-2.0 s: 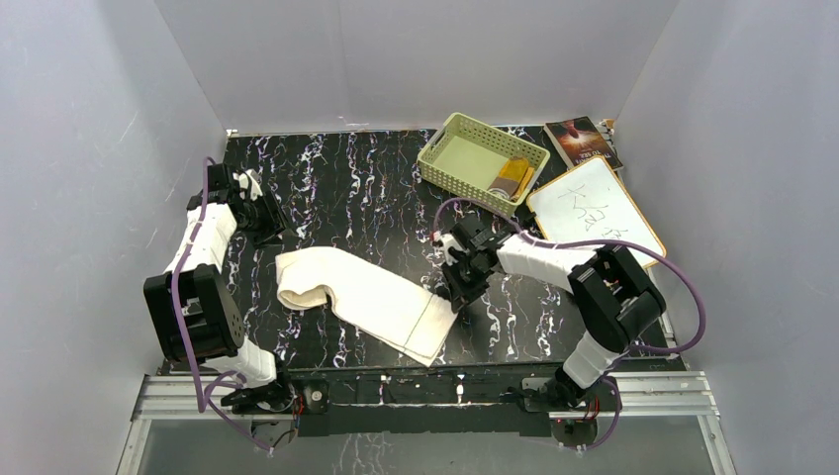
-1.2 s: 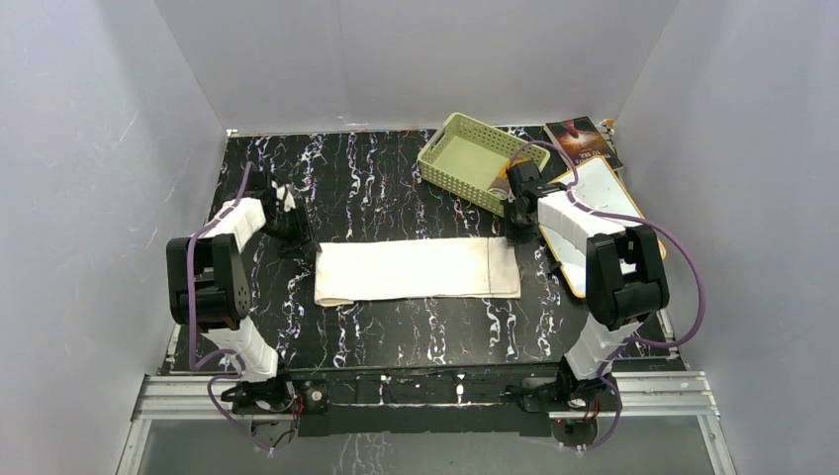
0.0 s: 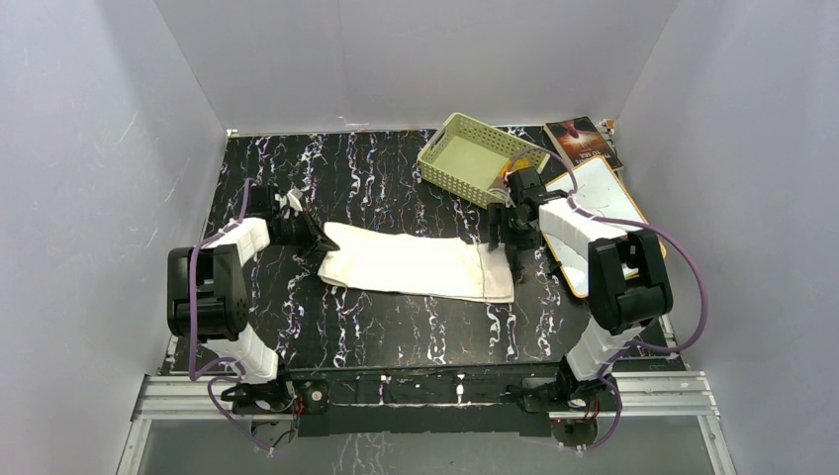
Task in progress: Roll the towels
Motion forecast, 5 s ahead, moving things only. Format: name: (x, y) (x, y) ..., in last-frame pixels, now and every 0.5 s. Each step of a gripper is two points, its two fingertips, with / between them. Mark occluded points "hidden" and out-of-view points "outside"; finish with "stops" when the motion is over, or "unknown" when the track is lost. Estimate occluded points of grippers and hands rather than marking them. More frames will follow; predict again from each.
white towel: (416, 264) (338, 214) (275, 170) (304, 174) (410, 232) (435, 241) (439, 243) (438, 242) (438, 241) (424, 240) (409, 244)
robot's left gripper: (338, 248)/(339, 248) (333, 231)/(334, 230) (210, 127)/(211, 126) (376, 180)/(378, 179) (439, 240)/(441, 240) (495, 249)/(496, 249) (325, 147)/(336, 145) (344, 177)/(360, 181) (360, 181)/(371, 188) (366, 192)/(367, 192) (344, 207)/(346, 207)
robot's right gripper: (491, 247)/(518, 247) (444, 210)/(472, 203) (445, 216)/(473, 209) (446, 220)/(475, 211) (476, 229)/(514, 221) (515, 202)/(559, 207) (493, 224)/(532, 225) (481, 237)/(519, 235) (477, 240)/(513, 237) (472, 251)/(507, 246) (466, 260)/(500, 254)

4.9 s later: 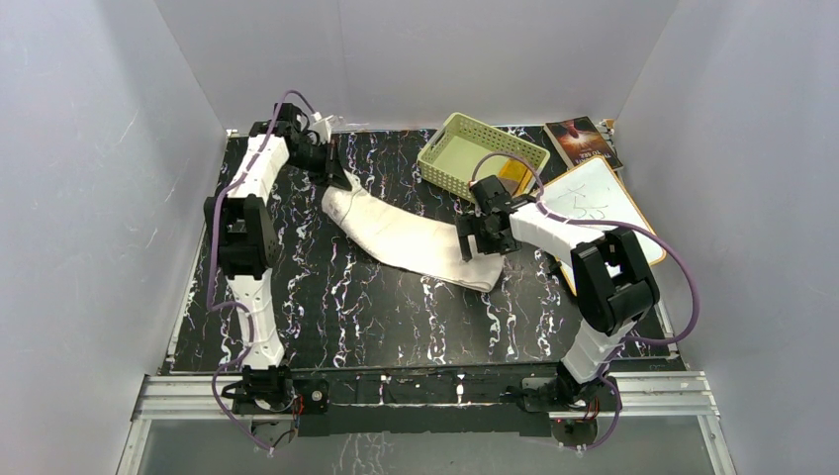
white towel: (410, 239) (404, 256) (400, 256) (396, 255) stops
robot's left gripper: (350, 189)/(351, 189) (326, 236)/(328, 236) (301, 235)/(320, 225) (278, 224)/(298, 213) (271, 211)/(291, 197) (279, 216)/(298, 201) (298, 214)/(318, 202) (294, 216)/(315, 203) stops
robot's right gripper: (467, 258)/(501, 252) (456, 261)/(489, 252) (457, 254)/(473, 249) (467, 254)/(469, 253) (436, 227)/(439, 226) (442, 233)/(445, 232) (468, 235)/(471, 234) (434, 247)/(438, 245) (427, 260)/(439, 254) (430, 262)/(440, 258) (437, 262)/(440, 260)

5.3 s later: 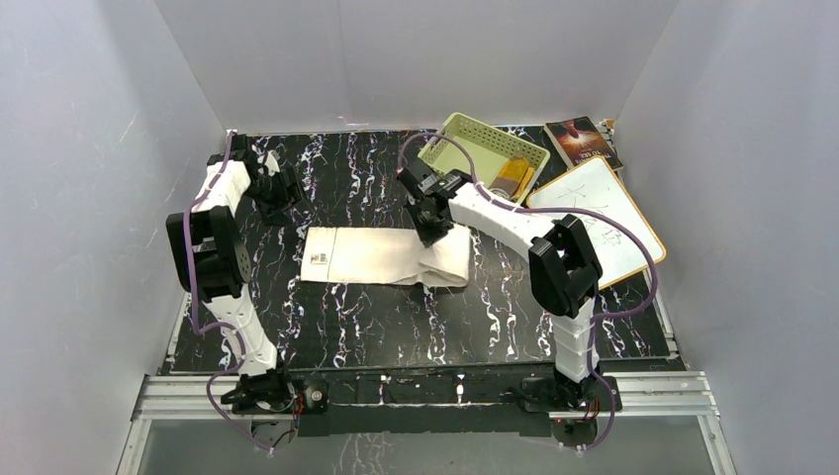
white towel: (387, 256) (389, 255) (390, 254) (393, 252) (400, 252) (404, 253) (414, 249) (418, 248) stops
robot's left gripper: (292, 224)/(313, 211) (285, 216)/(306, 203) (331, 233)/(343, 224) (330, 240)/(338, 232) (328, 240)/(336, 233) (293, 243)/(311, 233) (315, 251)/(335, 239) (320, 262)/(334, 252) (339, 264)/(345, 260) (344, 277)/(350, 271) (311, 278)/(323, 271)
robot's right gripper: (426, 244)/(429, 243) (414, 249)/(418, 247) (440, 244)/(444, 243) (451, 241)/(454, 240) (479, 232)/(482, 232) (504, 231)/(508, 231) (518, 217)/(522, 218) (493, 204)/(497, 204) (489, 207)/(492, 207) (493, 210)/(497, 209) (525, 210)/(529, 210)

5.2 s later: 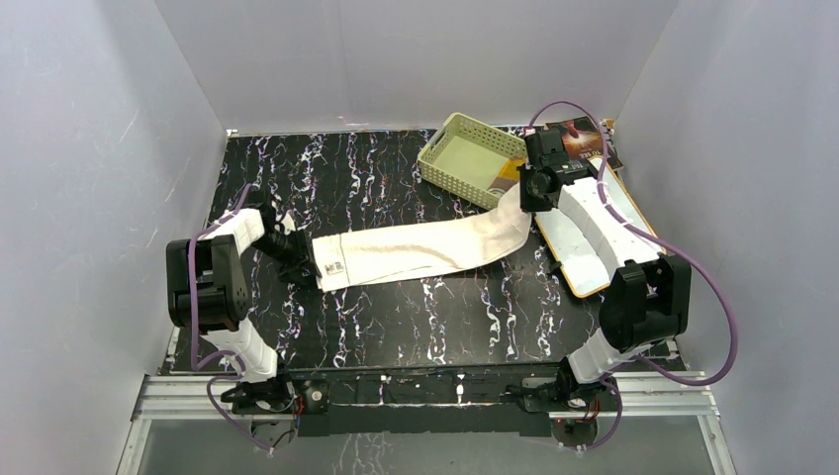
robot's left gripper: (307, 283)/(320, 276) (325, 274)/(335, 269) (325, 294)/(338, 287) (328, 290)/(337, 285) (333, 289)/(335, 288) (330, 274)/(332, 273) (320, 280)/(322, 279) (307, 283)/(331, 269) (262, 233)/(278, 209) (263, 220)/(275, 196) (263, 220)/(276, 196)
robot's right gripper: (528, 209)/(532, 209) (531, 207)/(535, 207) (531, 211)/(535, 211) (531, 214)/(535, 214) (531, 213)/(535, 213) (531, 214)/(534, 213) (530, 214)/(534, 214) (521, 210)/(524, 210) (393, 192)/(397, 191) (337, 229)/(340, 228) (319, 238)/(323, 237)

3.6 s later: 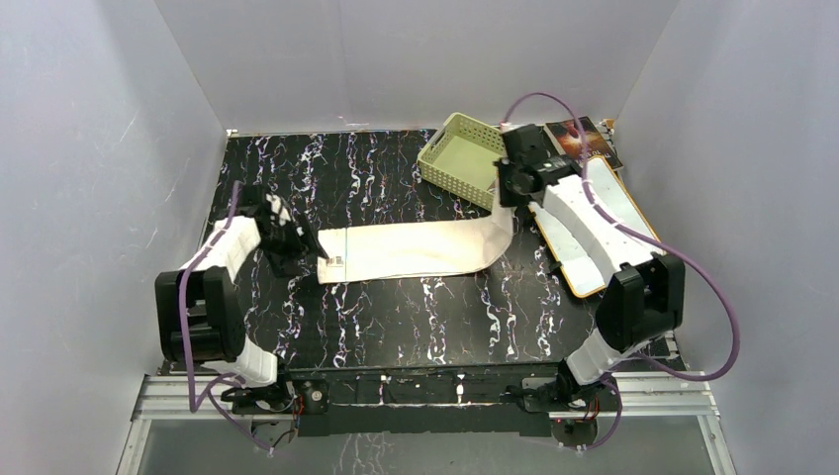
white towel: (419, 247) (418, 244) (416, 241) (414, 239) (413, 236) (411, 234) (409, 231) (407, 229) (406, 226) stops
robot's left gripper: (302, 273)/(326, 257) (261, 228)/(275, 204) (263, 220)/(275, 196) (263, 221)/(276, 196) (292, 228)/(298, 220) (302, 235)/(308, 229) (309, 237)/(314, 232) (344, 257)/(345, 256) (387, 209)/(388, 208) (383, 190)/(390, 188) (357, 194)/(375, 198)
robot's right gripper: (504, 203)/(507, 202) (374, 195)/(378, 194) (332, 232)/(335, 231) (313, 239)/(326, 235) (394, 221)/(412, 218) (425, 237)/(437, 237) (421, 244)/(431, 244) (425, 254)/(428, 254) (426, 301)/(428, 301) (399, 289)/(401, 289) (443, 250)/(444, 248)

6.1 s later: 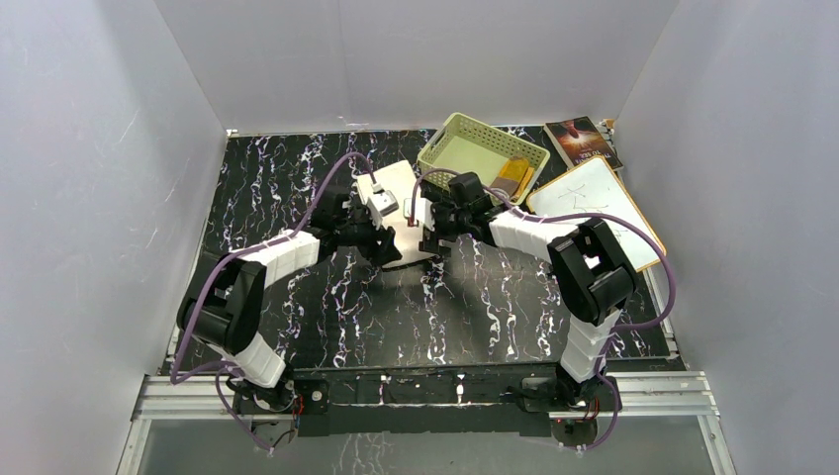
white towel: (399, 215) (399, 217) (400, 219) (400, 221) (401, 223) (401, 224) (402, 226) (402, 228) stops
robot's left gripper: (392, 239)/(402, 255) (395, 261)/(401, 271) (396, 266)/(400, 272) (382, 234)/(388, 243) (391, 251)/(394, 255) (395, 255)/(396, 255) (392, 261)/(393, 261) (388, 249)/(389, 249) (388, 251)/(388, 251) (388, 257)/(389, 257) (386, 262)/(386, 261)
robot's right gripper: (424, 247)/(426, 214) (431, 261)/(431, 238) (433, 255)/(433, 253) (425, 273)/(426, 271) (407, 271)/(409, 272) (418, 265)/(419, 266) (418, 264)/(419, 265) (419, 263)/(423, 266) (420, 241)/(435, 222) (408, 280)/(408, 257) (408, 277)/(407, 263)

